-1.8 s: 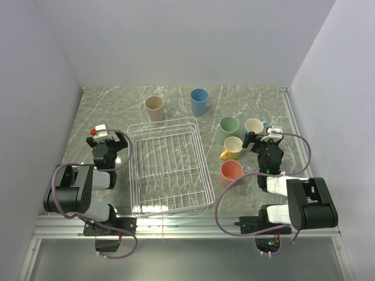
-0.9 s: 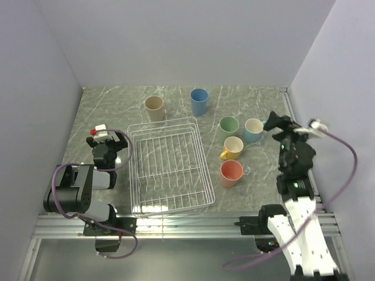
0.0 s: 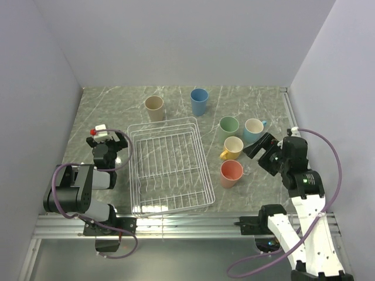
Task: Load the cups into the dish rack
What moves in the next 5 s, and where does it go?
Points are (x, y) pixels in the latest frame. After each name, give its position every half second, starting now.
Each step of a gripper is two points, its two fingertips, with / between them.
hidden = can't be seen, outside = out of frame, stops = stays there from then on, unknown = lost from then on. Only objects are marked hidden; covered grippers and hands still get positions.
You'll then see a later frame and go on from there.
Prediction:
yellow mug: (232, 148) (232, 148) (232, 148) (232, 148) (233, 148) (233, 145) (231, 123) (194, 112) (184, 106) (177, 104) (171, 108)
robot's left gripper: (103, 137)/(122, 132) (87, 114)/(107, 104) (106, 124)/(123, 113) (115, 139)/(131, 127) (117, 143)/(132, 131) (115, 142)/(130, 129) (124, 130)/(136, 120) (154, 112)/(147, 98) (168, 109)/(158, 95) (165, 110)/(164, 96) (157, 113)/(160, 100)
robot's right gripper: (244, 149)/(258, 161) (239, 153)/(253, 162) (242, 136)/(257, 147) (240, 136)/(253, 145) (236, 143)/(246, 151) (239, 148)/(240, 149) (242, 132)/(243, 132) (200, 114)/(201, 115) (184, 107)/(184, 108) (181, 109)/(181, 109) (174, 112)/(175, 112)

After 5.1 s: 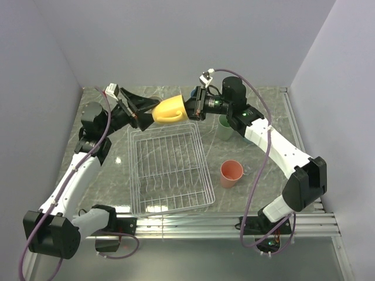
yellow mug: (170, 109) (166, 101) (167, 103) (169, 105) (170, 104) (170, 113) (158, 111) (155, 136) (149, 145) (145, 145) (144, 143)
robot's left gripper: (159, 115)/(159, 102) (168, 114)/(162, 100) (166, 114)/(164, 100) (166, 112)/(163, 99) (167, 111)/(165, 101) (164, 120)/(166, 109) (147, 114)/(160, 106) (145, 132)/(161, 132) (141, 141)/(156, 142) (134, 141)/(152, 141) (133, 127)/(154, 125)
robot's right gripper: (173, 113)/(174, 113) (166, 104)/(167, 105) (168, 106)/(168, 107) (169, 108)/(169, 109) (169, 107)/(169, 109) (181, 110)/(187, 116) (217, 118)/(226, 124) (221, 127)/(230, 134) (223, 131)/(232, 138) (229, 123)/(241, 129) (249, 121)/(262, 129)

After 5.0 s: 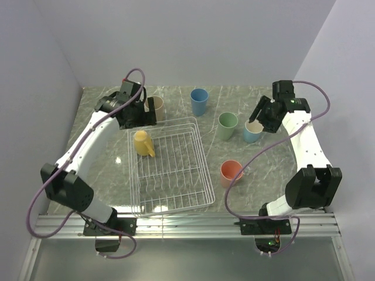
light blue mug: (253, 130) (253, 130) (253, 128) (260, 113) (216, 93) (207, 98) (200, 104) (197, 108) (199, 111) (193, 106) (181, 103)
robot's left gripper: (133, 127)/(154, 124) (132, 131)/(154, 126) (130, 138)/(151, 132) (142, 130)/(161, 122) (180, 108)/(177, 93) (189, 105)/(180, 90) (190, 106)/(183, 92) (195, 110)/(190, 98) (196, 112)/(194, 102) (190, 111)/(191, 101) (169, 106)/(183, 101)
robot's right gripper: (251, 122)/(263, 130) (257, 129)/(268, 136) (260, 133)/(260, 133) (267, 119)/(267, 119) (224, 97)/(224, 97) (207, 100)/(207, 100) (203, 106)/(203, 106) (204, 111)/(204, 111) (204, 109)/(205, 113) (226, 106)/(235, 113) (235, 121)/(246, 129)

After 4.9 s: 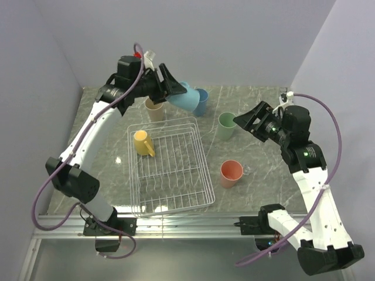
light blue mug: (183, 97) (171, 133) (169, 139) (167, 144) stops
robot's left gripper: (174, 97)/(186, 90) (161, 129)/(178, 130) (159, 139)/(174, 141) (157, 138)/(176, 139) (153, 121)/(175, 120) (137, 113)/(159, 107) (136, 127)/(157, 121) (129, 130)/(150, 122) (139, 131)/(159, 124) (144, 131)/(163, 126) (139, 135)/(159, 129)
robot's right gripper: (235, 118)/(246, 126) (233, 132)/(244, 140) (233, 134)/(245, 141) (232, 134)/(244, 142) (229, 120)/(241, 128) (209, 102)/(221, 108) (197, 99)/(209, 104) (225, 104)/(240, 109) (251, 152)/(264, 160) (250, 165)/(261, 171) (253, 169)/(254, 170)

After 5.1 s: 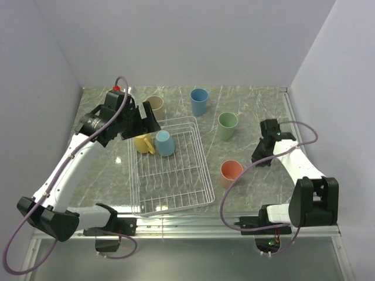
small clear glass: (251, 164) (233, 115) (214, 111) (203, 111) (193, 114) (188, 112) (185, 112) (183, 111) (184, 109) (190, 105) (193, 125)
robot's left gripper: (140, 133)/(160, 128) (171, 111)/(181, 104) (183, 114)/(181, 105) (183, 117)/(178, 107) (182, 117)/(179, 108) (172, 117)/(179, 107) (177, 116)/(180, 107) (176, 112)/(178, 107) (176, 111)/(178, 107) (180, 102)/(184, 99) (190, 120)/(200, 121)
robot's right gripper: (255, 164)/(256, 165) (236, 117)/(236, 118) (210, 116)/(210, 117) (199, 115)/(198, 116) (188, 118)/(188, 119) (186, 114)/(186, 115) (181, 114)/(181, 115) (176, 113)/(176, 114) (175, 111)/(177, 119) (231, 118)/(235, 127) (234, 132)/(240, 141)

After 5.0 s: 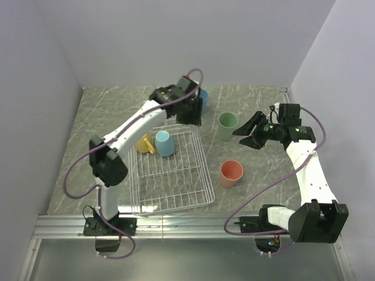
yellow mug: (143, 141) (143, 141) (143, 141) (143, 141) (142, 140) (142, 140) (142, 140) (142, 140) (146, 140) (151, 140) (157, 140)
light blue mug: (165, 143) (165, 143) (165, 143) (164, 144) (162, 144) (162, 144) (162, 144) (162, 144) (165, 144) (170, 144) (175, 144)
small clear glass: (193, 126) (185, 135) (182, 139) (181, 139) (181, 139) (181, 139) (181, 139) (181, 139) (183, 136) (186, 130) (189, 124)
robot's left gripper: (189, 123)/(199, 124) (178, 137)/(189, 140) (181, 139)/(191, 142) (175, 133)/(194, 137) (176, 120)/(198, 121) (164, 114)/(186, 111) (142, 120)/(164, 113) (132, 127)/(155, 119) (128, 127)/(151, 121) (132, 130)/(154, 124) (166, 130)/(180, 124)
robot's right gripper: (234, 133)/(240, 141) (234, 135)/(240, 143) (232, 136)/(238, 144) (232, 135)/(239, 143) (226, 127)/(234, 133) (195, 121)/(201, 126) (175, 126)/(182, 130) (175, 131)/(183, 133) (170, 133)/(173, 134) (179, 130)/(179, 130) (191, 121)/(191, 121)

